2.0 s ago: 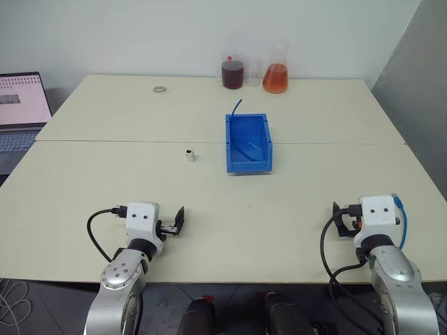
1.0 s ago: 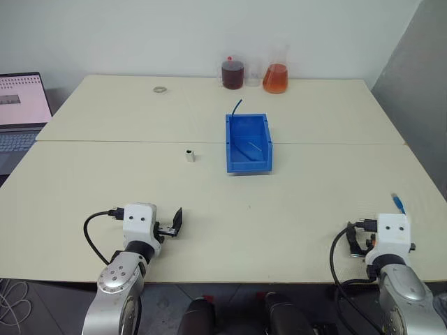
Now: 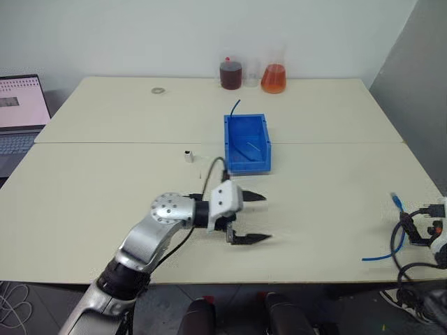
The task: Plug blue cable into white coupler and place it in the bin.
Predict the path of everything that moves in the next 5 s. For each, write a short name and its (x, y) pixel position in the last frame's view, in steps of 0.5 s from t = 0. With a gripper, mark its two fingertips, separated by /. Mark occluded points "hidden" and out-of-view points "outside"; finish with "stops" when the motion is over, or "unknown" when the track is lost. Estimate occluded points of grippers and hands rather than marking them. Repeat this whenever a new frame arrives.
blue network cable with clear plug: (401, 237) (401, 237) (402, 236) (405, 237) (318, 211) (255, 200) (256, 204) (261, 206) (259, 206) (259, 206) (270, 196)
left gripper: (267, 199)/(272, 236) (295, 192)/(297, 227) (295, 191)/(297, 225) (290, 190)/(291, 225) (209, 198)/(226, 221) (162, 233)/(192, 241) (160, 227)/(192, 233) (171, 207)/(197, 223) (204, 188)/(213, 213) (214, 195)/(215, 211) (222, 192)/(223, 196)
right gripper: (401, 212)/(433, 208) (396, 215)/(427, 215) (398, 217)/(402, 216) (393, 218)/(395, 216) (296, 198)/(299, 194) (230, 193)/(232, 189) (230, 206)/(232, 191) (244, 207)/(248, 183) (268, 199)/(277, 175) (283, 199)/(298, 178) (286, 194)/(300, 176)

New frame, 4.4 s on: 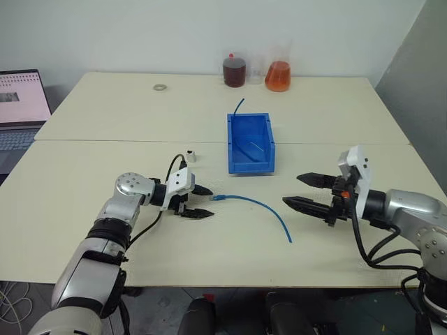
blue network cable with clear plug: (258, 206) (261, 206) (304, 157) (342, 117) (349, 124) (341, 139) (336, 139) (325, 137) (314, 134) (312, 136) (318, 138)
left gripper: (214, 194)/(214, 214) (217, 198)/(218, 202) (244, 168)/(246, 173) (265, 149)/(268, 153) (265, 162)/(268, 166) (267, 164)/(269, 168) (255, 162)/(261, 169) (213, 161)/(231, 167) (170, 161)/(201, 165) (180, 154)/(207, 160) (188, 157)/(205, 161)
right gripper: (282, 199)/(296, 177) (288, 198)/(303, 179) (277, 178)/(288, 165) (268, 160)/(277, 152) (267, 155)/(275, 150) (265, 158)/(271, 155) (265, 158)/(269, 155) (258, 157)/(262, 154) (251, 156)/(254, 153) (250, 155)/(253, 152) (254, 157)/(256, 154)

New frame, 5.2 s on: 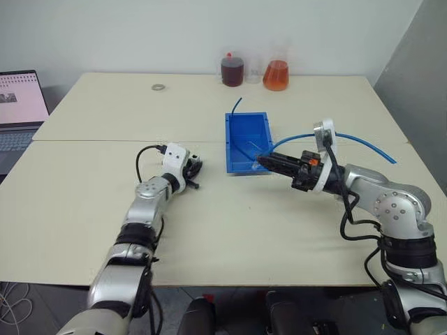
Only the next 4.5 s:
blue network cable with clear plug: (321, 139) (305, 155) (298, 169) (289, 183) (286, 179) (283, 181) (281, 181) (283, 169) (292, 139) (293, 102)
small white coupler: (194, 160) (244, 204) (243, 215) (243, 220) (242, 221) (241, 221) (240, 221) (240, 208) (240, 176) (237, 135)
left gripper: (191, 159)/(203, 162) (247, 201)/(251, 210) (247, 212)/(250, 223) (247, 217)/(250, 228) (245, 218)/(249, 228) (244, 218)/(248, 228) (243, 217)/(247, 228) (237, 206)/(244, 220) (223, 178)/(238, 198) (206, 136)/(231, 157)
right gripper: (256, 159)/(259, 156) (244, 191)/(246, 185) (242, 205)/(243, 198) (240, 221)/(241, 214) (238, 217)/(238, 209) (237, 219)/(237, 211) (236, 219)/(236, 211) (237, 205)/(237, 198) (240, 169)/(241, 164) (240, 125)/(242, 121)

